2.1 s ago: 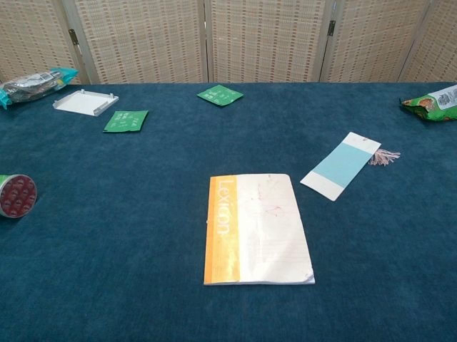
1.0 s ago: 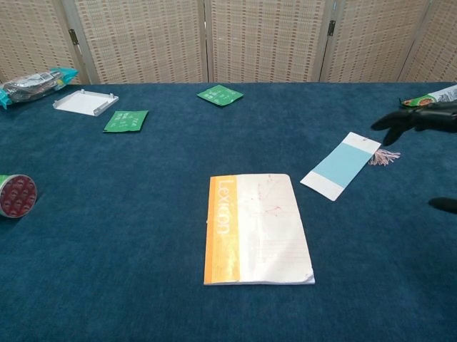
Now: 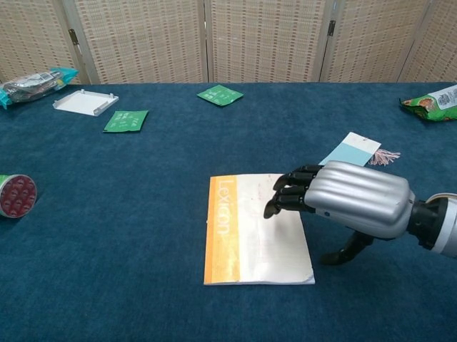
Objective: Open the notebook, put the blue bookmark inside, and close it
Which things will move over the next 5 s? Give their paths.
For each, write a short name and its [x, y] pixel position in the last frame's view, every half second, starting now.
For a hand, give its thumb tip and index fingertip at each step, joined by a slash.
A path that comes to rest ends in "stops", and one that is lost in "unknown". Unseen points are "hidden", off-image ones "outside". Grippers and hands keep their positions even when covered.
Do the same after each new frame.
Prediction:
orange and white notebook: [257, 228] [257, 228] [252, 226] [244, 220] [240, 219] [245, 219] [272, 227] [275, 229] [265, 228] [240, 234] [241, 231]
right robot hand: [321, 261]/[266, 217] [309, 264]/[261, 224] [301, 263]/[262, 230] [289, 249]/[261, 229] [274, 231]/[262, 227] [274, 210]/[269, 214] [285, 193]/[286, 203] [243, 201]/[246, 212] [189, 222]/[173, 221] [191, 227]/[98, 184] [221, 210]/[141, 141]

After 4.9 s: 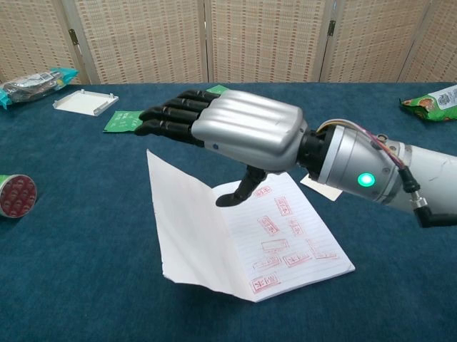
orange and white notebook: [241, 231] [240, 232] [233, 240] [231, 247] [231, 242] stops
right robot hand: [217, 202]/[135, 132] [237, 242]/[163, 177] [213, 250]/[154, 209] [215, 263]/[156, 229] [246, 206]/[193, 161] [325, 180]/[274, 133] [357, 179]/[305, 145] [363, 180]/[318, 156] [362, 181]/[321, 162] [357, 179]/[319, 163] [354, 177]/[319, 165]

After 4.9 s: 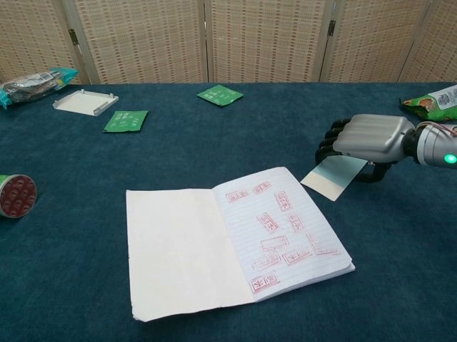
blue bookmark with pink tassel: [341, 165] [341, 165] [341, 151] [291, 135] [269, 183] [255, 224] [256, 238] [257, 232] [254, 239] stops
right robot hand: [355, 177]/[319, 165] [353, 177]/[319, 165] [350, 165]/[318, 148] [308, 148]/[266, 134] [289, 186]/[242, 188] [276, 218]/[227, 231] [276, 230]/[227, 245] [277, 227]/[227, 240] [278, 227]/[222, 240] [278, 212]/[216, 217] [279, 198]/[211, 177]

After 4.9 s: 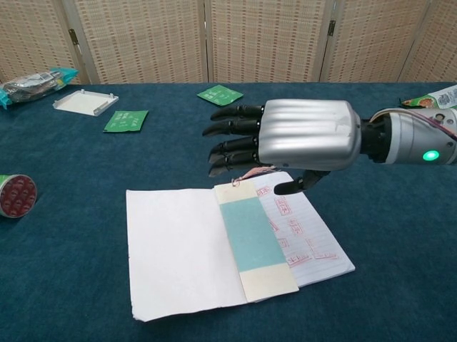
right robot hand: [275, 190]/[209, 175] [297, 228]/[218, 185] [303, 264]/[212, 197] [305, 299]/[211, 234] [295, 306]/[204, 246] [288, 299]/[202, 242] [286, 292]/[202, 236] [296, 282]/[210, 225] [327, 231]/[245, 165] [337, 182]/[272, 120] [345, 153]/[289, 95]

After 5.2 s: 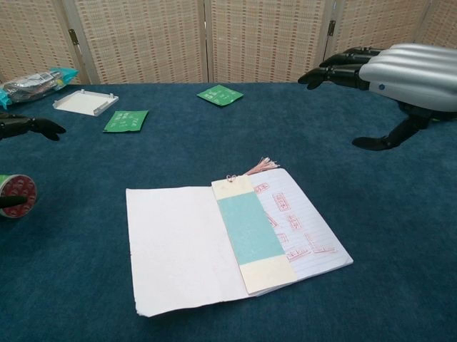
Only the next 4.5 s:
orange and white notebook: [231, 239] [231, 239] [231, 239] [239, 229] [273, 224] [276, 217] [281, 226] stops
right robot hand: [353, 143]/[298, 81] [367, 135]/[315, 67] [378, 130]/[328, 58] [396, 109]/[352, 32] [399, 83]/[364, 0] [397, 72]/[364, 0] [398, 72]/[364, 0] [399, 93]/[357, 10] [400, 112]/[352, 25] outside
left robot hand: [26, 199]/[65, 131] [79, 229]/[124, 155] [119, 239]/[164, 167] [156, 199]/[196, 114] [212, 174]/[232, 96] [236, 182]/[256, 113] [239, 209]/[261, 141] [210, 192]/[228, 123] [131, 153]/[140, 82] [59, 145]/[64, 72]

